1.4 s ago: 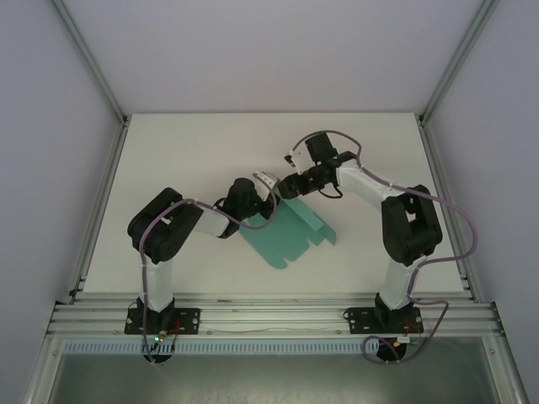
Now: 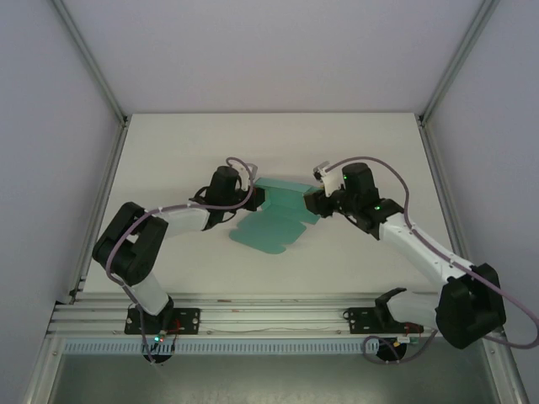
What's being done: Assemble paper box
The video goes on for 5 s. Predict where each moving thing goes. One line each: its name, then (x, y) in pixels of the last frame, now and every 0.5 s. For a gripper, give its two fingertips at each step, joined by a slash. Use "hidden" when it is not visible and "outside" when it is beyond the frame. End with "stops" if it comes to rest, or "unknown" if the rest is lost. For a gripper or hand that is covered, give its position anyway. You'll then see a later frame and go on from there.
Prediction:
teal paper box: (275, 213) (272, 212) (269, 210) (268, 210) (268, 210) (267, 211) (265, 213) (265, 209) (268, 203) (265, 202) (263, 201)
robot's left gripper: (267, 192)/(268, 192) (264, 195)/(265, 195) (264, 192)/(269, 193) (266, 189)/(267, 190) (266, 186)/(268, 186) (243, 179)/(260, 182) (248, 184)/(263, 187) (261, 182)/(262, 182) (256, 175)/(257, 176) (242, 178)/(243, 178) (240, 176)/(241, 176)
robot's right gripper: (300, 198)/(305, 192) (297, 200)/(297, 200) (296, 199)/(296, 199) (296, 196)/(296, 196) (298, 196)/(299, 196) (295, 198)/(296, 198) (294, 199)/(294, 199) (293, 197)/(294, 196) (295, 193)/(303, 186) (311, 171)/(342, 158) (292, 179)/(318, 166)

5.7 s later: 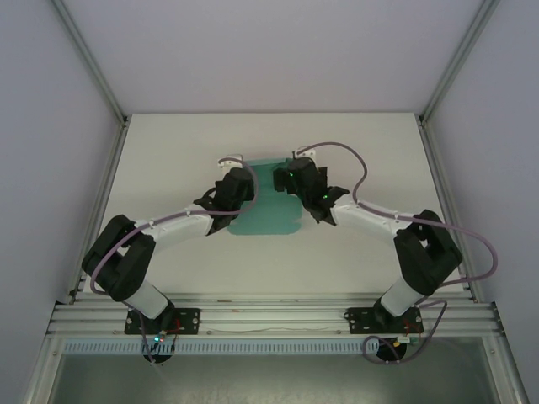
teal paper box: (265, 197) (268, 195) (269, 195) (268, 194) (268, 197) (267, 205) (267, 211) (268, 216) (268, 213) (268, 209) (269, 205)
robot's left gripper: (242, 175)/(244, 175) (242, 173)/(243, 173) (243, 171)/(245, 171) (244, 173)/(245, 173) (245, 176)/(246, 176) (244, 178)/(246, 178) (249, 185)/(250, 185) (249, 188)/(250, 188) (247, 190)/(248, 191) (245, 187)/(246, 187) (244, 178)/(245, 178)
robot's right gripper: (276, 174)/(305, 165) (314, 194)/(344, 189) (307, 192)/(335, 187) (288, 183)/(315, 176) (291, 183)/(321, 179) (310, 182)/(341, 174) (283, 176)/(310, 164) (280, 187)/(305, 175) (276, 190)/(301, 177) (296, 180)/(325, 171) (326, 187)/(353, 180)

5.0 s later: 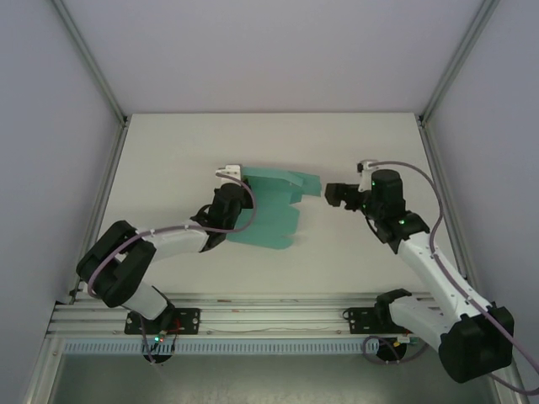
teal paper box: (269, 205) (271, 204) (274, 203) (276, 201) (277, 202) (276, 204) (274, 205) (271, 205) (272, 202) (278, 195) (277, 211)
robot's left gripper: (244, 178)/(245, 178) (248, 179)/(250, 180) (250, 179)/(251, 179) (251, 183)/(252, 183) (252, 182)/(253, 182) (253, 181)/(255, 181) (254, 180)/(256, 180) (254, 178)/(256, 178) (253, 177)/(254, 177) (250, 181)/(252, 181) (257, 192)/(258, 192)
robot's right gripper: (326, 188)/(352, 180) (311, 190)/(321, 183) (309, 186)/(312, 184) (307, 179)/(308, 178) (306, 177)/(310, 176) (329, 175)/(361, 167) (325, 186)/(347, 181) (298, 200)/(305, 191) (284, 188)/(294, 181) (291, 177)/(296, 175) (295, 199)/(306, 194)

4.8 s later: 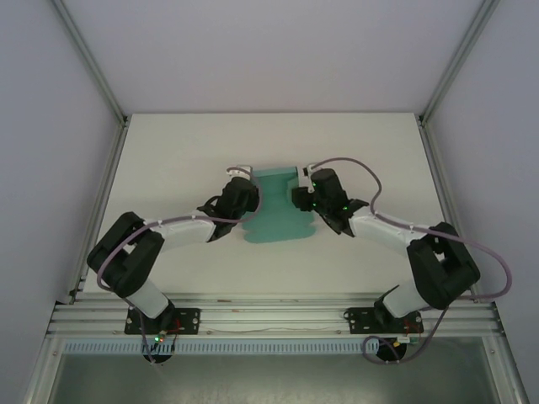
teal paper box: (277, 205) (277, 221) (280, 216) (284, 212) (289, 209) stops
robot's left gripper: (253, 186)/(254, 186) (261, 197)/(262, 198) (262, 196)/(263, 196) (262, 193)/(263, 194) (265, 193)/(266, 193) stops
robot's right gripper: (290, 192)/(299, 188) (293, 213)/(306, 203) (288, 209)/(299, 202) (297, 195)/(300, 194) (305, 191)/(306, 191) (306, 194)/(311, 194) (303, 193)/(316, 193) (299, 190)/(310, 188) (307, 191)/(308, 191) (311, 189)/(312, 189) (300, 189)/(314, 186)

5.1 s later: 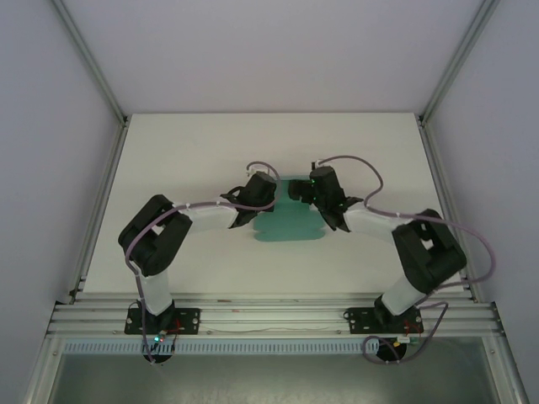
teal paper box: (291, 209) (273, 217) (266, 226) (270, 215) (271, 214) (272, 212) (272, 210) (272, 196) (274, 179) (277, 186) (279, 190)
robot's left gripper: (266, 192)/(268, 192) (269, 188)/(270, 189) (267, 203)/(268, 204) (269, 194)/(270, 195) (277, 174)/(283, 196) (245, 134)/(274, 154) (173, 193)/(204, 188) (173, 189)/(205, 184) (177, 187)/(208, 182) (209, 179)/(236, 185) (244, 153)/(260, 174)
robot's right gripper: (290, 185)/(314, 181) (321, 171)/(350, 170) (332, 195)/(362, 195) (335, 195)/(366, 196) (337, 196)/(368, 197) (312, 196)/(336, 183) (269, 198)/(273, 182) (274, 193)/(275, 191) (291, 200)/(292, 200) (285, 204)/(304, 200) (297, 177)/(316, 157)

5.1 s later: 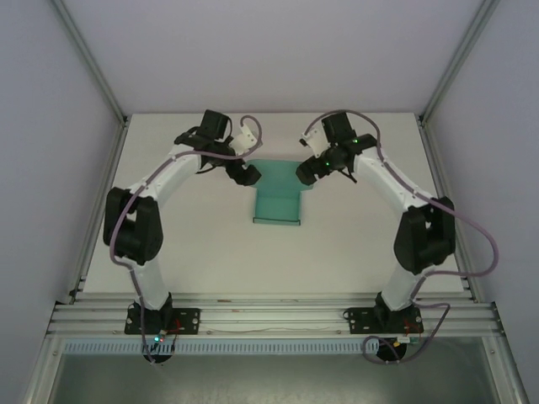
teal paper box: (279, 190) (278, 189) (279, 181) (280, 174) (279, 175) (277, 180) (276, 187) stops
robot's left gripper: (247, 153)/(260, 175) (252, 168)/(256, 177) (257, 166)/(257, 166) (260, 156)/(261, 156) (260, 156)/(261, 156) (259, 167)/(260, 167) (260, 181)/(261, 181) (250, 192)/(268, 193) (228, 156)/(256, 151) (250, 176)/(268, 173) (255, 183)/(269, 180)
robot's right gripper: (298, 175)/(313, 155) (301, 179)/(304, 174) (303, 173)/(303, 173) (297, 161)/(298, 161) (290, 162)/(291, 162) (290, 170)/(291, 170) (292, 180)/(292, 180) (292, 183)/(292, 183) (292, 183)/(292, 183) (291, 189)/(294, 188) (288, 208)/(311, 198)

